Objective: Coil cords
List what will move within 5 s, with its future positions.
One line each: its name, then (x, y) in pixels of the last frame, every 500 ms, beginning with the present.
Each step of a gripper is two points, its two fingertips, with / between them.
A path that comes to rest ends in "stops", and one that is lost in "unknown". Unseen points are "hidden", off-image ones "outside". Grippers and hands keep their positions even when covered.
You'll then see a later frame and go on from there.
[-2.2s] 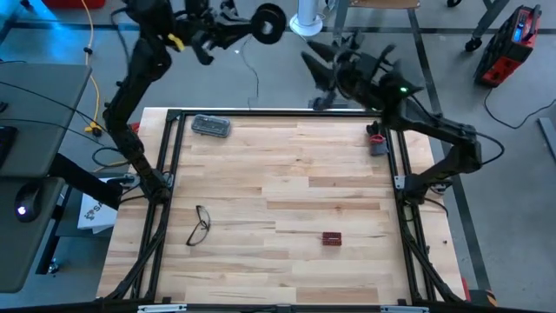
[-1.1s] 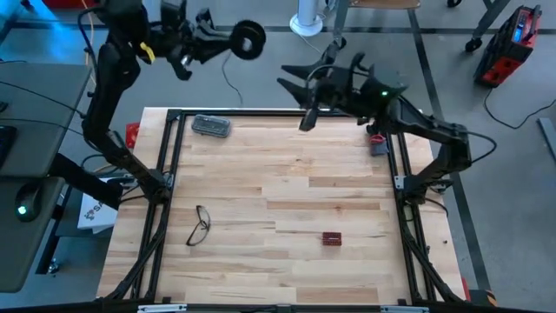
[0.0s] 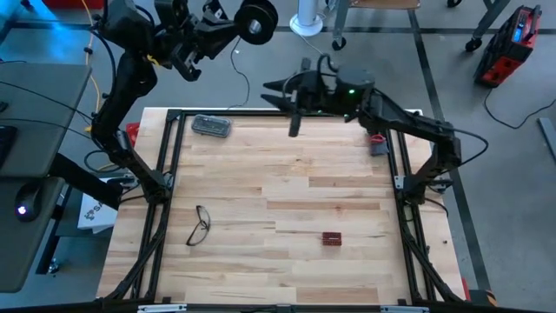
black cord spool: (256, 22) (257, 22) (257, 22) (259, 23) (257, 27) (245, 47) (242, 77) (261, 105) (281, 120) (303, 114) (304, 108)
thin grey cord: (244, 80) (256, 91) (248, 85) (250, 93) (258, 101) (266, 109) (276, 111) (289, 109) (293, 113) (289, 117) (282, 123)
robot's left gripper: (245, 26)/(245, 26) (245, 25)/(245, 25) (246, 25)/(246, 25) (248, 28)/(248, 28) (249, 26)/(249, 26) (231, 45)/(231, 45) (230, 80)/(230, 80) (254, 100)/(254, 100) (270, 121)/(270, 121) (295, 112)/(295, 112) (297, 90)/(296, 90)
robot's right gripper: (264, 95)/(266, 86) (255, 93)/(257, 85) (253, 96)/(255, 87) (249, 94)/(252, 87) (255, 102)/(255, 102) (272, 103)/(272, 103) (285, 94)/(285, 94) (294, 86)/(294, 86) (295, 82)/(295, 82) (292, 76)/(292, 76) (293, 82)/(293, 82)

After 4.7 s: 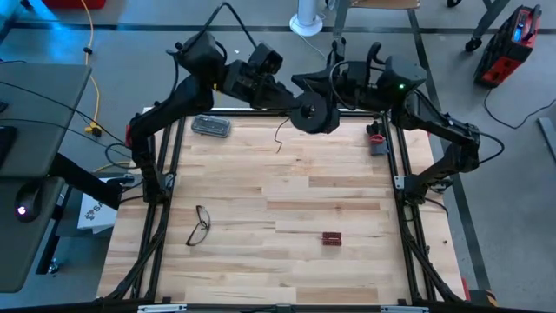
black cord spool: (311, 112) (299, 106) (287, 100) (274, 92) (262, 83) (259, 51) (245, 31) (233, 45) (239, 41) (244, 38) (244, 38)
thin grey cord: (287, 119) (279, 125) (271, 131) (265, 130) (259, 128) (255, 122) (265, 109) (229, 102) (234, 99) stops
robot's left gripper: (300, 107)/(300, 107) (294, 91)/(294, 91) (271, 90)/(271, 90) (253, 105)/(253, 105) (232, 89)/(232, 89) (242, 54)/(242, 54) (233, 32)/(233, 32) (220, 48)/(220, 48) (235, 46)/(235, 46) (231, 40)/(231, 40) (231, 40)/(231, 40)
robot's right gripper: (293, 78)/(293, 78) (286, 85)/(286, 85) (280, 86)/(280, 86) (264, 90)/(264, 90) (251, 97)/(251, 97) (243, 108)/(243, 108) (251, 105)/(251, 105) (250, 110)/(252, 98) (249, 121)/(250, 109) stops

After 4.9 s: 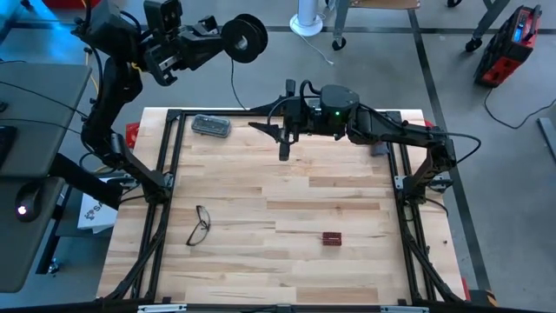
black cord spool: (244, 38) (244, 38) (244, 38) (245, 41) (246, 43) (243, 54) (239, 73) (250, 100) (275, 129) (282, 133) (282, 118)
thin grey cord: (237, 96) (232, 97) (236, 101) (238, 104) (241, 108) (249, 110) (260, 112) (277, 117) (295, 122) (298, 119) (292, 123)
robot's left gripper: (232, 40)/(231, 40) (232, 40)/(231, 40) (232, 40)/(232, 40) (232, 41)/(232, 41) (232, 45)/(232, 45) (233, 45)/(233, 45) (214, 68)/(214, 68) (244, 96)/(244, 96) (270, 122)/(270, 122) (275, 127)/(275, 127) (276, 107)/(276, 107)
robot's right gripper: (250, 123)/(251, 111) (251, 122)/(252, 113) (251, 118)/(253, 111) (252, 117)/(254, 110) (253, 119)/(254, 113) (256, 121)/(256, 121) (284, 115)/(284, 115) (305, 92)/(305, 92) stops

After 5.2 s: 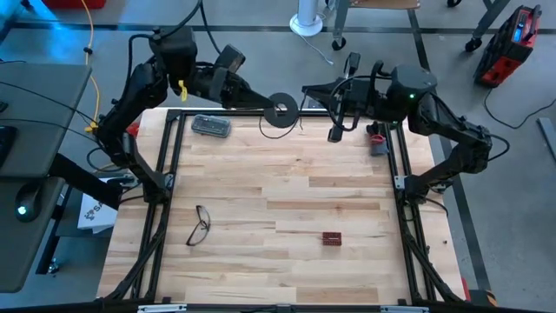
black cord spool: (281, 110) (281, 112) (282, 115) (286, 124) (299, 136) (314, 121) (304, 107) (276, 122) (253, 138) (250, 154) (248, 134)
thin grey cord: (288, 126) (289, 127) (291, 127) (296, 122) (304, 102) (294, 102) (293, 112) (280, 115) (269, 119) (262, 123) (253, 115)
robot's left gripper: (273, 106)/(273, 106) (269, 108)/(269, 108) (272, 106)/(272, 106) (277, 118)/(277, 118) (293, 135)/(293, 135) (302, 115)/(302, 115) (295, 104)/(295, 104) (277, 115)/(277, 115) (242, 130)/(242, 130) (233, 151)/(233, 151) (235, 125)/(235, 125)
robot's right gripper: (303, 91)/(303, 91) (304, 84)/(304, 84) (303, 87)/(303, 87) (305, 81)/(305, 81) (306, 70)/(306, 70) (294, 87)/(294, 87) (295, 89)/(295, 89) (288, 96)/(288, 96) (267, 102)/(267, 102) (260, 99)/(260, 99) (261, 93)/(261, 93)

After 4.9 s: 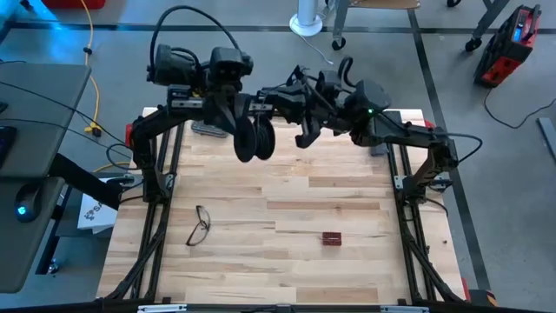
black cord spool: (255, 138) (221, 115) (215, 99) (244, 98) (257, 104) (269, 116) stops
thin grey cord: (259, 116) (227, 107) (221, 98) (248, 96) (261, 103) (276, 114) (276, 120) (277, 120) (277, 119) (277, 115) (276, 110)
robot's left gripper: (237, 129)/(237, 129) (220, 114)/(220, 114) (195, 105)/(195, 105) (242, 100)/(242, 100) (242, 108)/(242, 108) (257, 119)/(256, 119) (255, 125)/(255, 125) stops
robot's right gripper: (260, 97)/(260, 97) (256, 92)/(257, 86) (260, 104)/(265, 89) (277, 104)/(286, 89) (270, 109)/(278, 92) (266, 108)/(274, 91) (265, 99)/(270, 90) (267, 94)/(269, 90) (266, 95)/(271, 85) (266, 94)/(269, 87) (268, 87)/(268, 86)

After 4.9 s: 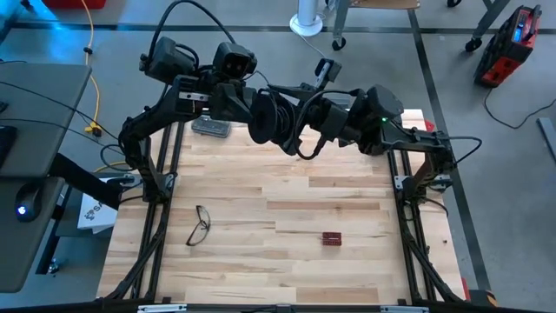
black cord spool: (271, 118) (269, 115) (274, 113) (278, 105) (282, 101) (288, 99) (296, 111) (294, 116) (291, 119) (288, 119) (289, 124)
thin grey cord: (276, 111) (275, 105) (282, 106) (291, 116) (295, 115) (298, 109) (304, 96) (304, 93) (303, 91) (302, 92) (301, 113)
robot's left gripper: (256, 123)/(256, 123) (255, 122)/(254, 122) (253, 105)/(253, 105) (266, 109)/(266, 109) (272, 106)/(272, 106) (276, 96)/(276, 96) (284, 105)/(284, 105) (279, 119)/(279, 119) (276, 117)/(276, 117) (274, 117)/(274, 117) (277, 124)/(277, 124)
robot's right gripper: (267, 87)/(268, 86) (268, 85)/(269, 84) (283, 85)/(283, 85) (283, 90)/(283, 90) (288, 84)/(288, 84) (295, 76)/(295, 76) (300, 73)/(300, 73) (298, 74)/(298, 74) (304, 68)/(304, 68) (298, 68)/(298, 68) (290, 81)/(295, 68)

